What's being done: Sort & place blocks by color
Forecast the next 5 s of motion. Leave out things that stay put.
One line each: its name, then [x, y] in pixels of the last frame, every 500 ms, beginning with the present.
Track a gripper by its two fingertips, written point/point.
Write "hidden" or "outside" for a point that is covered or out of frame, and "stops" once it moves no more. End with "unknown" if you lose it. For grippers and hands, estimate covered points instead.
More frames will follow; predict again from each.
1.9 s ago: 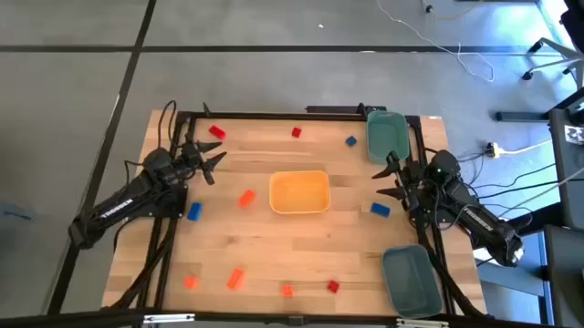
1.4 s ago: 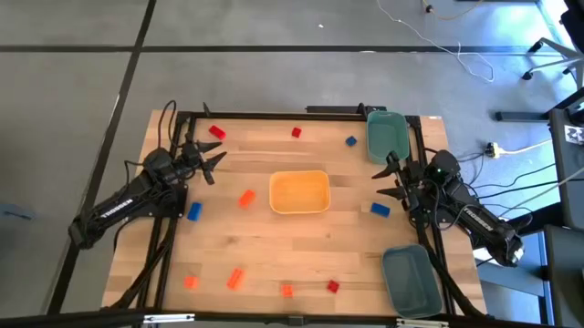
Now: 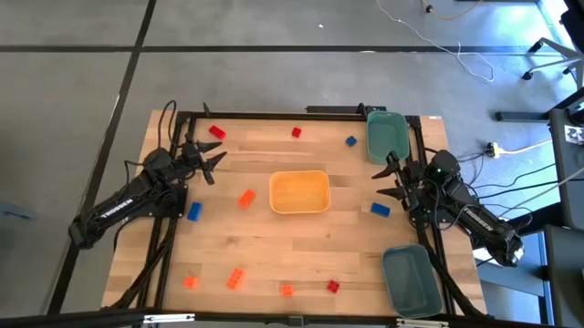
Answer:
robot's left gripper: [223, 144]/[227, 152] [223, 144]/[227, 152] [209, 130]/[214, 140] [213, 148]/[218, 156] [236, 178]/[240, 185] [238, 180]/[244, 187] [237, 173]/[245, 178] [236, 192]/[243, 199] [240, 189]/[249, 193] [237, 176]/[246, 180] [242, 190]/[248, 197]
robot's right gripper: [377, 191]/[372, 178] [376, 191]/[372, 178] [377, 191]/[372, 178] [377, 191]/[372, 178] [377, 191]/[372, 178] [382, 200]/[375, 188] stops

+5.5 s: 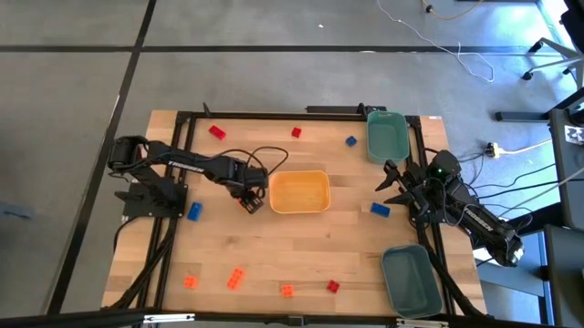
long orange block: [246, 198] hidden hidden [249, 196] hidden hidden hidden [259, 207] stops
robot's left gripper: [243, 193]/[249, 200] [244, 190]/[249, 197] [242, 190]/[247, 198] [241, 191]/[246, 198] [241, 196]/[244, 200] [243, 195]/[246, 198] [247, 196]/[247, 196] [251, 190]/[252, 191] [242, 190]/[245, 194] [250, 190]/[254, 195] [254, 199]/[257, 203]

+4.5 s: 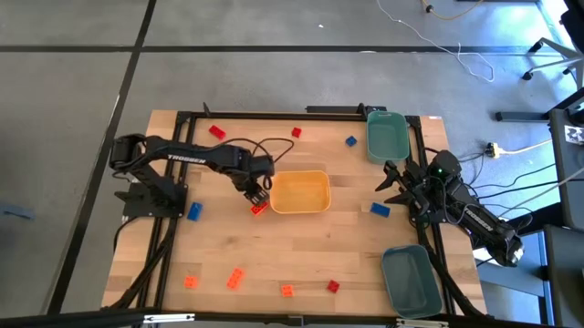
long orange block: [259, 207] [259, 207] [260, 207] [263, 212] [267, 219] [270, 225] stops
robot's left gripper: [250, 190]/[254, 195] [254, 199]/[257, 203] [254, 198]/[258, 202] [256, 201]/[260, 206] [258, 206]/[258, 206] [254, 204]/[254, 204] [259, 211]/[260, 211] [260, 209]/[261, 214] [264, 216]/[261, 223] [266, 222]/[264, 229] [270, 227]/[268, 233]

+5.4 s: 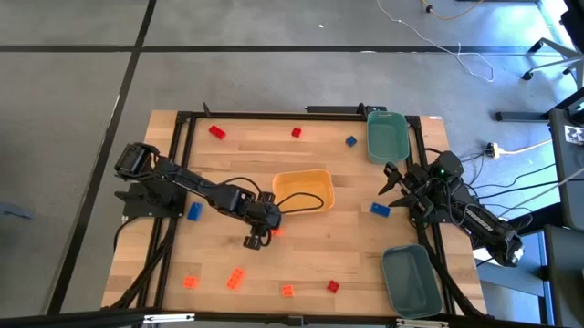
robot's left gripper: [273, 224]/[271, 231] [270, 224]/[267, 230] [269, 225]/[267, 231] [269, 228]/[267, 234] [269, 230]/[268, 233] [266, 228]/[266, 228] [267, 228]/[267, 228] [267, 223]/[266, 228] [266, 212]/[264, 219] [268, 210]/[265, 216] [273, 211]/[268, 217]

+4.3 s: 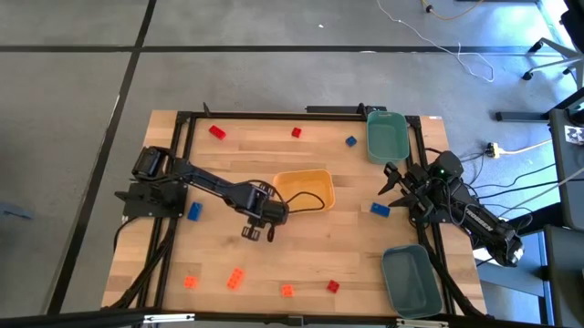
long orange block: hidden hidden hidden [276, 220] hidden hidden hidden hidden hidden [306, 165] [307, 173]
robot's left gripper: [266, 212]/[264, 218] [272, 213]/[268, 219] [272, 214]/[268, 219] [271, 216]/[267, 222] [273, 216]/[268, 221] [274, 216]/[270, 221] [272, 218]/[272, 219] [268, 215]/[268, 215] [285, 167]/[285, 167] [306, 173]/[306, 173] [305, 183]/[305, 183]
robot's right gripper: [388, 205]/[379, 194] [388, 205]/[378, 194] [388, 205]/[378, 194] [388, 205]/[378, 194] [388, 205]/[378, 194] [388, 205]/[378, 194] [388, 205]/[378, 194] [388, 205]/[378, 194] [390, 206]/[380, 197] [384, 182]/[378, 170] [382, 161]/[384, 150]

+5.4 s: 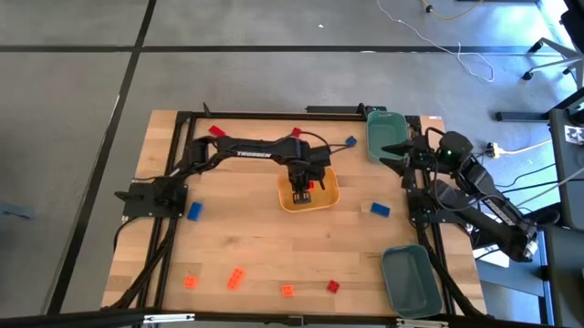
robot's left gripper: [304, 190]/[304, 190] [302, 185]/[303, 190] [302, 186]/[303, 191] [305, 183]/[306, 188] [307, 185]/[307, 190] [305, 186]/[307, 192] [310, 187]/[311, 194] [312, 188]/[313, 194] [311, 185]/[311, 192] stops

